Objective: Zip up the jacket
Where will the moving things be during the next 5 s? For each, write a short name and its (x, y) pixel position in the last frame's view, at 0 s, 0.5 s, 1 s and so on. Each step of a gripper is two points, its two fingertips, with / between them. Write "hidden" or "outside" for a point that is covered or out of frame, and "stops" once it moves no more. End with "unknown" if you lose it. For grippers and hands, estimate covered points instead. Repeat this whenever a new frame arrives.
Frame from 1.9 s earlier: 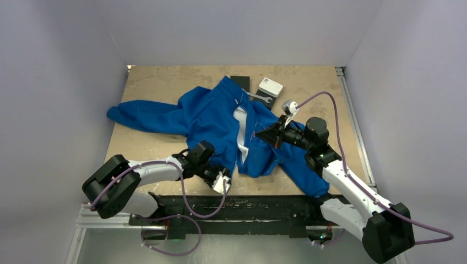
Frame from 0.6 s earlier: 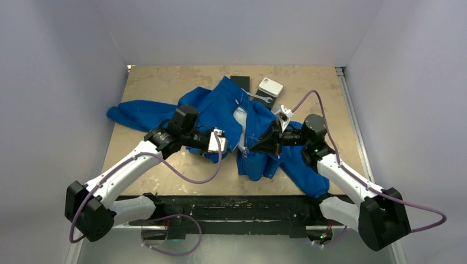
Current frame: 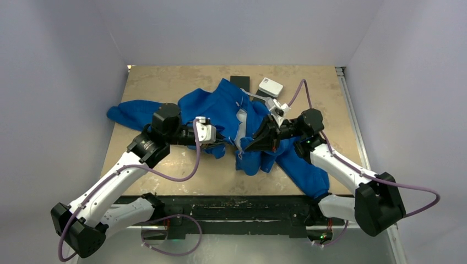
robot's left gripper: (230, 140)/(230, 142) (232, 142)/(232, 144) (231, 144)/(231, 145) (228, 139)/(228, 140) (230, 131)/(230, 133) stops
robot's right gripper: (244, 148)/(243, 147) (242, 153)/(241, 152) (244, 140)/(243, 139) (245, 115)/(244, 114) (242, 135)/(242, 134) (240, 138)/(239, 136) (238, 135)/(237, 134) (238, 137)/(238, 135) (238, 135)/(237, 133) stops

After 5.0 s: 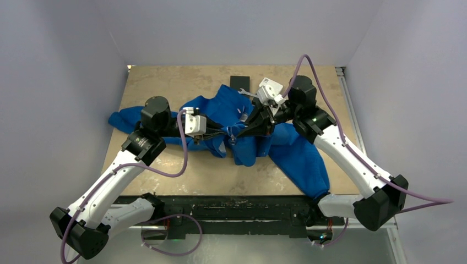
robot's left gripper: (229, 130)/(229, 131) (229, 129)/(229, 130) (229, 128)/(229, 129) (229, 124)/(229, 125) (229, 125)/(229, 126) (228, 129)/(228, 130) (231, 135)/(231, 136) (228, 129)/(228, 130) (229, 128)/(229, 129) (233, 139)/(233, 140) (233, 139)/(233, 140)

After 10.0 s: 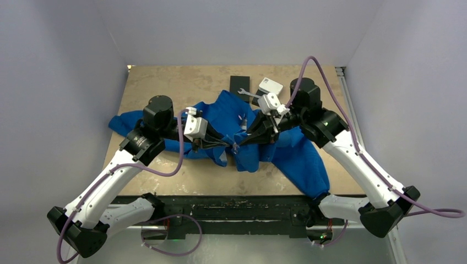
blue jacket: (232, 137) (232, 137) (231, 138) (231, 139) (229, 140) (231, 132) (237, 113) (226, 134) (225, 135) stops
robot's left gripper: (230, 142)/(230, 144) (229, 145)/(229, 146) (229, 152)/(229, 154) (229, 153)/(229, 154) (207, 158)/(206, 160) (200, 92)/(200, 93) (201, 78)/(201, 80) (226, 165)/(223, 169) (233, 170)/(223, 189) (236, 179)/(228, 195) (236, 180)/(234, 197)
robot's right gripper: (238, 142)/(238, 141) (237, 143)/(237, 142) (237, 144)/(236, 143) (239, 152)/(238, 150) (242, 138)/(242, 137) (279, 87)/(281, 87) (287, 69)/(288, 68) (257, 127)/(258, 127) stops

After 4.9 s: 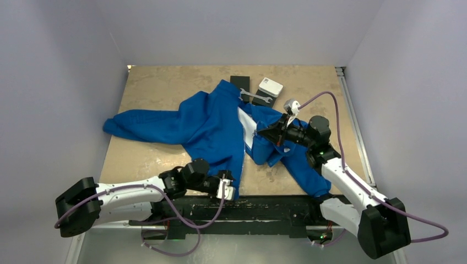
robot's left gripper: (236, 181)/(233, 197) (233, 177)/(234, 194) (235, 186)/(236, 202) (233, 180)/(235, 194) (238, 182)/(238, 197) (235, 183)/(234, 199) (234, 184)/(233, 196) (236, 183)/(235, 194) (237, 186)/(236, 190) (231, 162)/(231, 163) (215, 136)/(214, 137)
robot's right gripper: (258, 130)/(259, 129) (258, 131)/(258, 130) (257, 131)/(258, 131) (257, 131)/(257, 130) (256, 132)/(257, 131) (256, 132)/(257, 131) (256, 133)/(256, 132) (256, 133)/(256, 132) (256, 133)/(256, 132) (253, 139)/(253, 138) (243, 151)/(243, 150)

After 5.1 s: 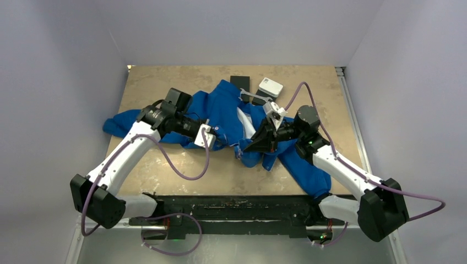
robot's left gripper: (221, 138)/(221, 139) (228, 138)/(228, 139) (228, 143)/(228, 144) stops
robot's right gripper: (242, 148)/(242, 147) (240, 142)/(240, 141) (240, 148)/(240, 147) (241, 151)/(240, 149) (239, 149)/(239, 148) (236, 150)/(236, 149) (236, 150)/(236, 149) (238, 151)/(237, 150) (237, 149)/(237, 148) (237, 149)/(237, 148) (235, 143)/(234, 142)

